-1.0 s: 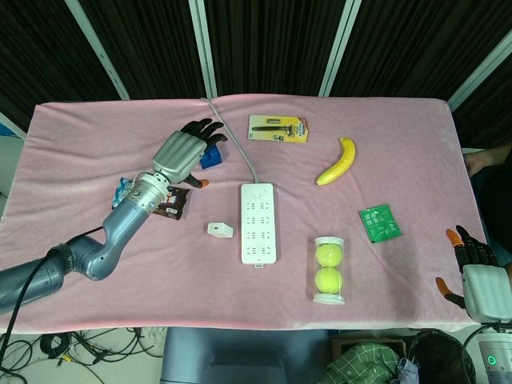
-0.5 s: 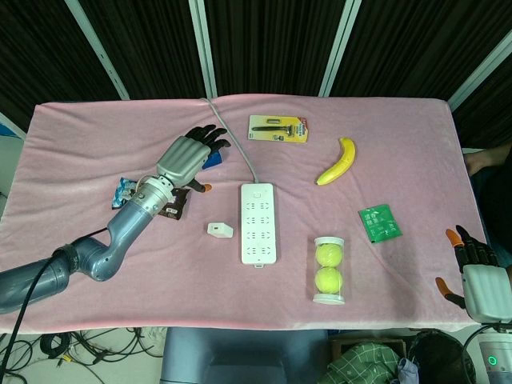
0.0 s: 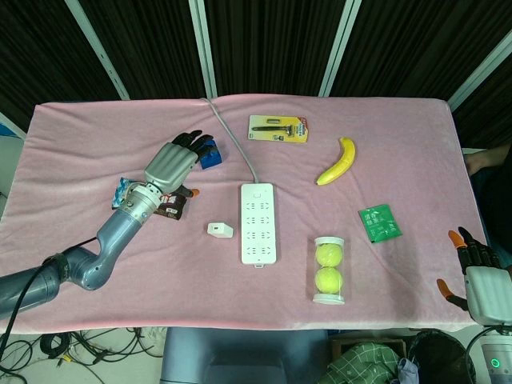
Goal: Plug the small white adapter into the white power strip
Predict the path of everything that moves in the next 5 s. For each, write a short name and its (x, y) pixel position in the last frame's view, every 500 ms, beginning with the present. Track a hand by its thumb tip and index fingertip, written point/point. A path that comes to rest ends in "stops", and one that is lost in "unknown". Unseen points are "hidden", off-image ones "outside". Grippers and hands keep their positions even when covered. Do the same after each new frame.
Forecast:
small white adapter: (220, 230) (220, 230) (220, 230) (220, 230) (222, 228) (224, 228) (230, 219) (240, 205) hidden hidden hidden
left robot hand: (198, 192)/(216, 148) (182, 222)/(200, 181) (185, 248)/(201, 213) (203, 239)/(214, 214) (216, 234)/(224, 217) (220, 235)/(226, 219) (225, 225)/(232, 209) (237, 214)/(246, 199) (243, 213)/(252, 200) (246, 215)/(255, 203) (248, 219)/(256, 206)

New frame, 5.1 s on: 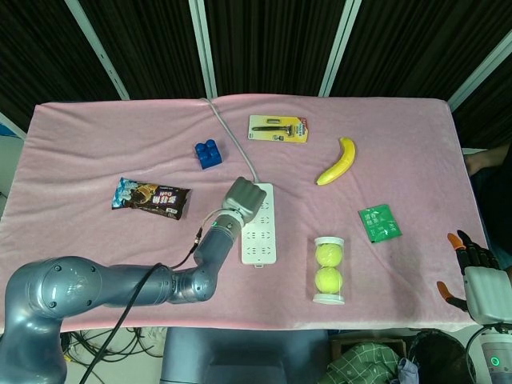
left robot hand: (248, 219)/(257, 206) (250, 220)/(258, 207) (250, 221)/(259, 208) (252, 221)/(260, 209) (252, 224)/(260, 210) (251, 224)/(259, 210) (249, 224)/(257, 210) (254, 226)/(262, 211) (255, 226)/(263, 212) (254, 228)/(268, 204) (237, 228)/(262, 186)

